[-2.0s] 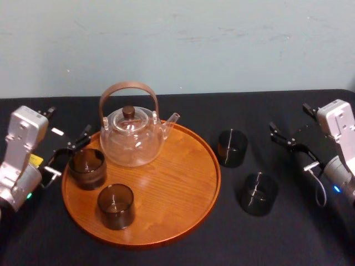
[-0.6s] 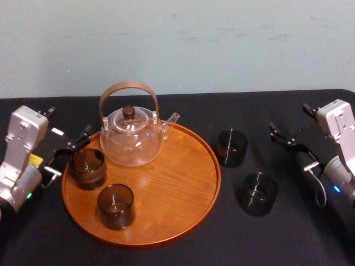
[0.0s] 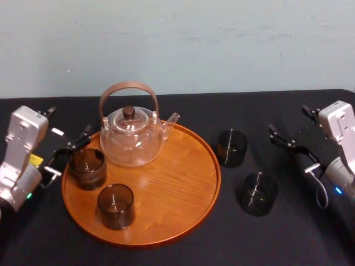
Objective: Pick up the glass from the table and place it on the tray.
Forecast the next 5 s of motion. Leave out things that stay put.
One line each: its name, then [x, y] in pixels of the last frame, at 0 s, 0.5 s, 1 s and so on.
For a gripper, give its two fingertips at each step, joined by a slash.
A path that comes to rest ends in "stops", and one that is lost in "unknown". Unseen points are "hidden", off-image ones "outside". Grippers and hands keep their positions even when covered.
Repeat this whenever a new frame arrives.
robot's right gripper: [272, 124]/[304, 107] [274, 133]/[305, 114] [277, 152]/[307, 130] [271, 175]/[298, 151] [264, 193]/[288, 166] [260, 200]/[284, 174] [258, 202]/[282, 178] [258, 204]/[282, 181] [254, 200]/[277, 178] [250, 196]/[273, 175] [246, 196]/[268, 174]

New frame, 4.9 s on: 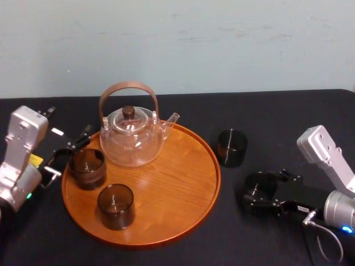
dark tinted glass: [259, 193] [259, 193] [259, 193] [260, 182] [248, 157] [224, 154] [202, 161] [186, 173] [178, 184] [177, 190] [177, 191]
robot's right gripper: [246, 196]/[269, 174] [247, 194]/[268, 174] [248, 194]/[268, 175] [248, 183]/[269, 164] [237, 159]/[256, 137] [211, 152]/[229, 129] [189, 166]/[205, 141] [174, 176]/[189, 150] [166, 192]/[180, 165] [165, 196]/[179, 170] [166, 197]/[180, 171]

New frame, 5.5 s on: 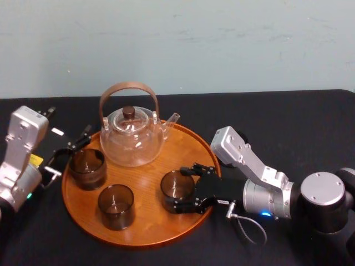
robot's right gripper: [167, 198]/[181, 172] [167, 200]/[182, 171] [167, 200]/[182, 171] [180, 199]/[195, 171] [203, 206]/[218, 176] [234, 185]/[254, 161] [242, 169]/[266, 151] [240, 161]/[264, 146] [233, 155]/[257, 141] [228, 152]/[251, 138] [225, 150]/[248, 136]

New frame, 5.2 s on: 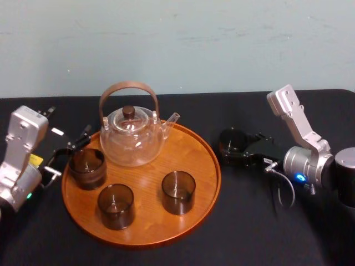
dark tinted glass: [233, 147] [231, 147] [231, 147] [230, 147] [231, 143] [223, 129] [205, 130] [193, 140] [193, 147] [192, 150] [192, 151]
robot's right gripper: [224, 150]/[247, 136] [219, 149]/[242, 135] [218, 149]/[241, 135] [219, 148]/[240, 135] [221, 146]/[241, 133] [215, 127]/[236, 112] [193, 131]/[212, 114] [183, 143]/[201, 126] [183, 150]/[200, 133] [182, 153]/[200, 136] [181, 154]/[201, 135]

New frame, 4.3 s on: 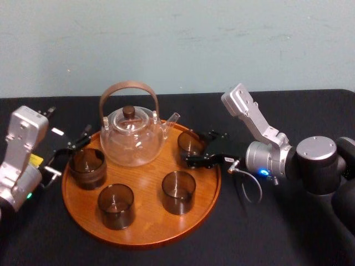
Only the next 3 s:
robot's right gripper: [182, 152]/[199, 135] [182, 153]/[200, 136] [181, 154]/[201, 135] [187, 153]/[206, 134] [208, 161]/[227, 140] [238, 147]/[262, 129] [253, 133]/[282, 119]

